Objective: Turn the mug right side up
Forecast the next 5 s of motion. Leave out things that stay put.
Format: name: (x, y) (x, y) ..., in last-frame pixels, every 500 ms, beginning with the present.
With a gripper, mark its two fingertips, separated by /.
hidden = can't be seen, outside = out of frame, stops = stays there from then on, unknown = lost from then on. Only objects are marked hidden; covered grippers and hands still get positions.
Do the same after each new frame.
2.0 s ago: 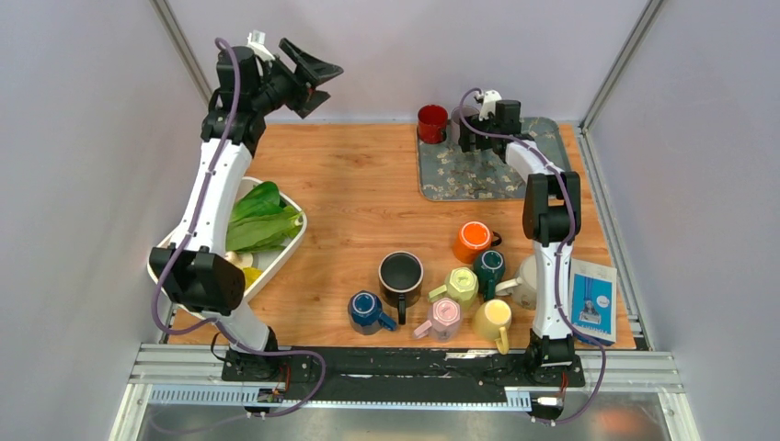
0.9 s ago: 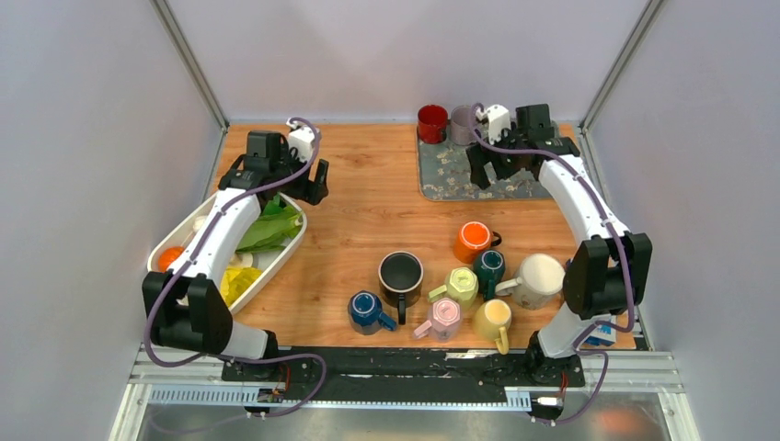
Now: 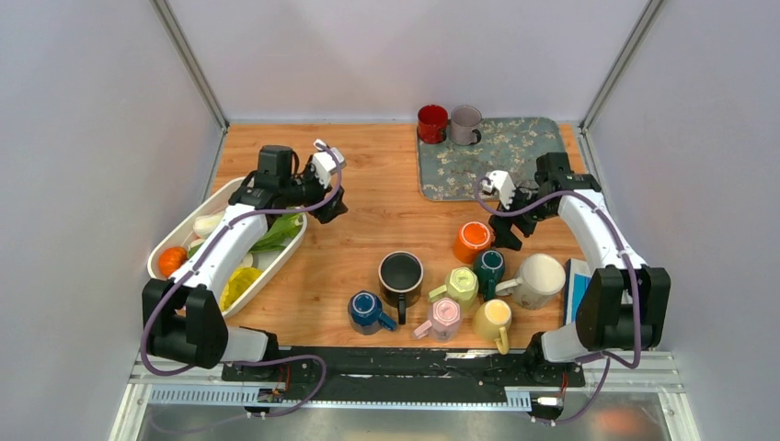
orange mug: (474, 241) (474, 241) (448, 228) (439, 222) (430, 216) (411, 178) (397, 156) (393, 156) (393, 154) (390, 152) (387, 148)
robot's left gripper: (334, 191)/(348, 209) (335, 193)/(349, 212) (338, 194)/(351, 213) (339, 193)/(352, 211) (339, 193)/(352, 211) (342, 183)/(357, 206) (346, 149)/(358, 171) (360, 135)/(371, 155) (360, 125)/(372, 142) (351, 136)/(365, 161) (362, 132)/(369, 144)
robot's right gripper: (494, 245)/(504, 220) (491, 246)/(496, 229) (466, 234)/(468, 227) (449, 236)/(454, 222) (442, 236)/(444, 230) (424, 199)/(426, 197) (401, 172)/(401, 173) (400, 177)/(400, 179) (400, 176)/(399, 177) (397, 171)/(397, 172) (395, 169)/(394, 171)

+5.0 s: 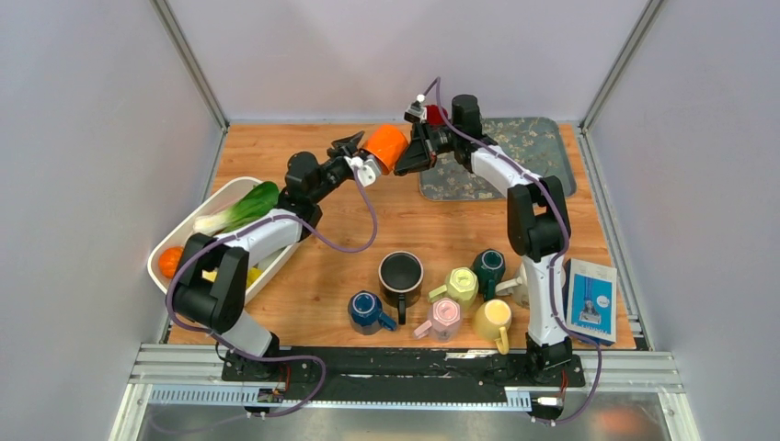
orange mug: (386, 147) (383, 146) (367, 158) (362, 174) (359, 181) (358, 182) (357, 184) (377, 177) (454, 132) (507, 88) (501, 102)
robot's left gripper: (363, 133)/(369, 143) (364, 140)/(364, 140) (347, 151)/(347, 151) (346, 171)/(346, 171) (348, 179)/(348, 179) (348, 182)/(348, 182) (347, 185)/(347, 185) (345, 167)/(363, 171) (344, 158)/(361, 162) (343, 163)/(359, 169) (341, 165)/(357, 172)
robot's right gripper: (395, 169)/(394, 171) (398, 162)/(397, 171) (411, 142)/(421, 143) (416, 172)/(423, 144) (396, 195)/(394, 172) (381, 185)/(379, 175) (382, 185)/(381, 180) (401, 188)/(401, 184) (471, 148)/(474, 146) (508, 113)/(511, 111) (502, 131)/(505, 130)

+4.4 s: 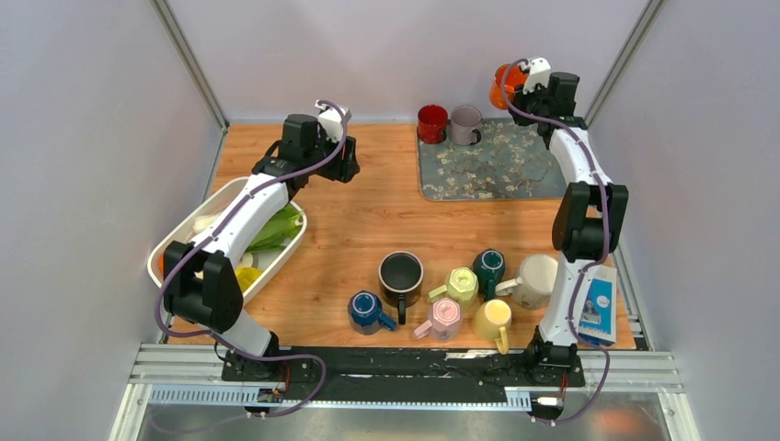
orange mug: (508, 86) (502, 100) (496, 114) (492, 123) stops
dark green mug: (489, 269) (489, 269) (489, 269) (489, 269) (489, 269) (489, 269) (489, 269) (473, 253) (442, 230) (434, 217) (433, 216)
robot's left gripper: (343, 163)/(359, 168) (341, 165)/(357, 171) (341, 168)/(357, 174) (342, 171)/(357, 178) (341, 175)/(358, 183) (346, 186)/(360, 195) stops
robot's right gripper: (510, 109)/(514, 108) (502, 131)/(505, 130) (497, 139)/(501, 138) (491, 143)/(499, 141) (488, 137)/(514, 131) (470, 212)/(483, 186) (492, 283)/(489, 250) (484, 262)/(482, 237) (450, 237)/(448, 208) (437, 229)/(455, 207) (436, 227)/(457, 212)

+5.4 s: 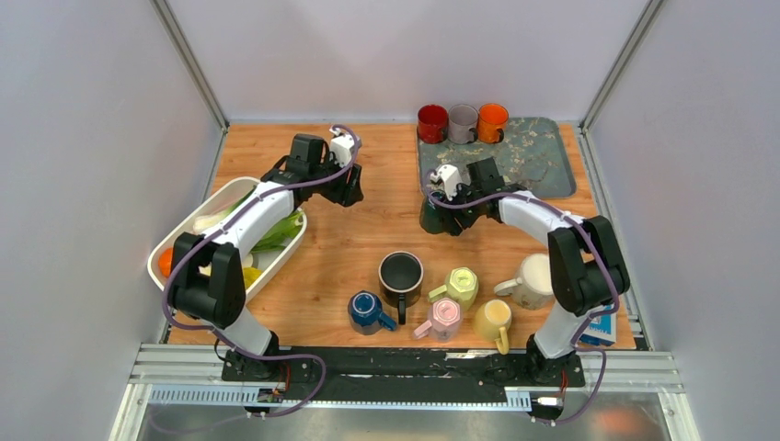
dark green mug: (436, 213) (431, 214) (430, 177) (422, 174) (416, 174) (412, 167) (407, 172) (395, 182) (383, 193) stops
robot's left gripper: (349, 190)/(363, 197) (350, 188)/(363, 195) (363, 164)/(374, 180) (379, 150)/(388, 170) (390, 162)/(395, 181) (393, 154)/(398, 168) (392, 163)/(392, 163) (379, 174)/(379, 174) (369, 183)/(369, 183) (372, 189)/(372, 189) (373, 189)/(373, 189)
robot's right gripper: (443, 229)/(453, 217) (443, 230)/(446, 227) (435, 199)/(437, 198) (424, 190)/(424, 193) (421, 189)/(421, 192) (414, 183)/(414, 186) (415, 180)/(414, 194) (426, 165)/(428, 182) (424, 163)/(437, 137) (406, 212)/(401, 186) (404, 194)/(403, 191)

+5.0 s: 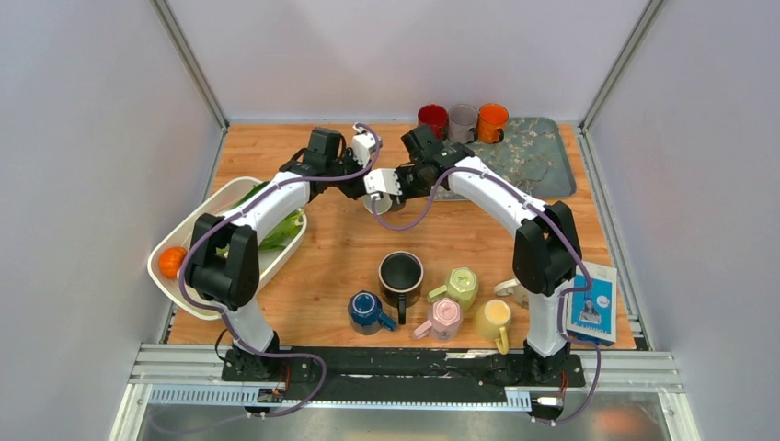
dark green mug: (383, 195) (408, 181) (433, 166) (440, 161) stops
robot's left gripper: (373, 189)/(373, 189) (357, 164)/(369, 171) (355, 163)/(365, 169) (354, 168)/(364, 174) (355, 169)/(365, 176) (355, 173)/(365, 179) (354, 177)/(364, 183) (354, 178)/(364, 184) stops
robot's right gripper: (404, 194)/(403, 191) (432, 188)/(433, 184) (454, 177)/(457, 175) (448, 176)/(451, 174) (446, 176)/(449, 174) (438, 188)/(461, 178) (463, 222)/(482, 199) (477, 291)/(469, 257) (475, 264)/(475, 237) (484, 281)/(476, 247) (474, 284)/(462, 251)

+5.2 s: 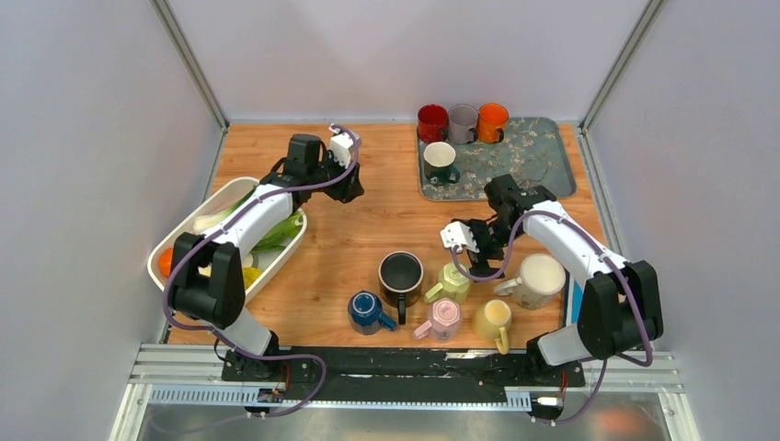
light green mug: (452, 284) (449, 284) (442, 276) (433, 263) (433, 263) (433, 263) (431, 248) (429, 231) (428, 222) stops
robot's right gripper: (473, 281)/(461, 249) (468, 281)/(448, 252) (462, 286)/(441, 256) (449, 238)/(440, 210) (450, 234)/(450, 205) (436, 257)/(428, 226) (437, 253)/(429, 227) (440, 225)/(438, 196) (432, 232)/(448, 209) (437, 236)/(448, 225) (437, 229)/(440, 225)

